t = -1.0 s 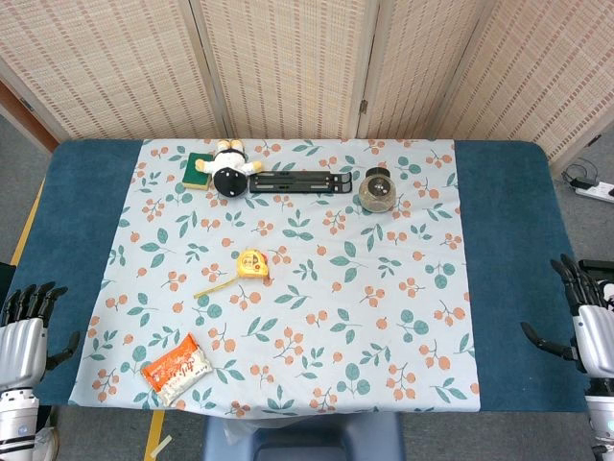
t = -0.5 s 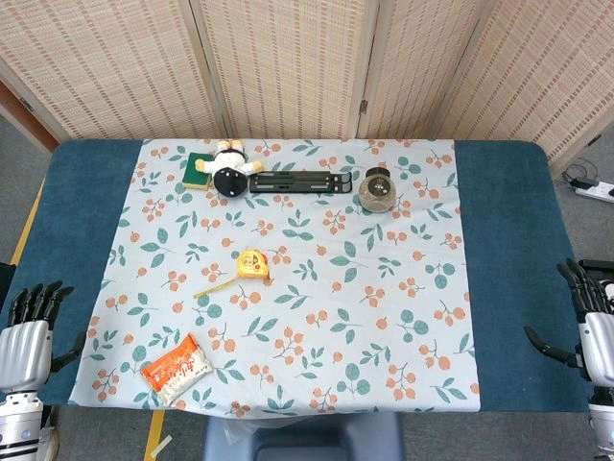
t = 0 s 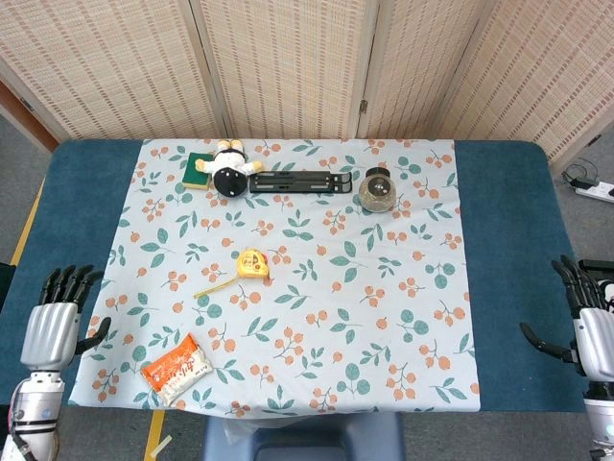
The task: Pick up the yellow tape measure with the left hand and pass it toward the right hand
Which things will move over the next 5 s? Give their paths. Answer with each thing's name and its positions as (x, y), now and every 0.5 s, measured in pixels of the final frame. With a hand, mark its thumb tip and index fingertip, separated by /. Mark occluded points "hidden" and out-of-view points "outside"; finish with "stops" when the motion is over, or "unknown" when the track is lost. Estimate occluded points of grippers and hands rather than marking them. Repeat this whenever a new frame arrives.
yellow tape measure: (251, 265) (251, 265) (251, 265) (251, 265) (253, 264) (256, 257) (282, 261) (296, 262) (303, 263) stops
left robot hand: (107, 319)/(103, 274) (188, 288)/(195, 243) (232, 277)/(242, 233) (248, 281)/(257, 242) (248, 279)/(255, 246) (254, 272)/(258, 240) (279, 278)/(285, 243) (294, 279)/(298, 242) (301, 279)/(303, 243) stops
right robot hand: (521, 325)/(553, 261) (520, 324)/(550, 260) (523, 324)/(554, 261) (523, 324)/(554, 261) (523, 324)/(554, 261) (516, 321)/(547, 257) (429, 304)/(443, 238) (364, 293)/(368, 228) (337, 283)/(340, 219) (325, 274)/(329, 212) (323, 271)/(327, 208)

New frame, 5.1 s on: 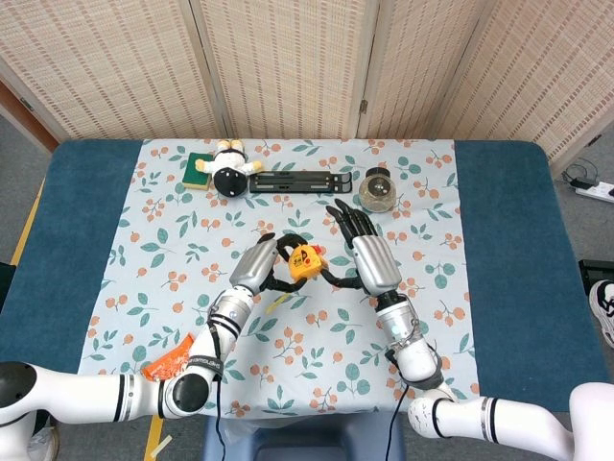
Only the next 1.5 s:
yellow tape measure: (306, 263) (301, 262) (298, 259) (292, 256)
left robot hand: (305, 279)/(307, 243) (300, 278)/(301, 242) (297, 275)/(298, 239) (290, 272)/(292, 236)
right robot hand: (322, 271)/(327, 207) (329, 254)/(338, 198) (329, 250)/(330, 227) (332, 249)/(332, 241)

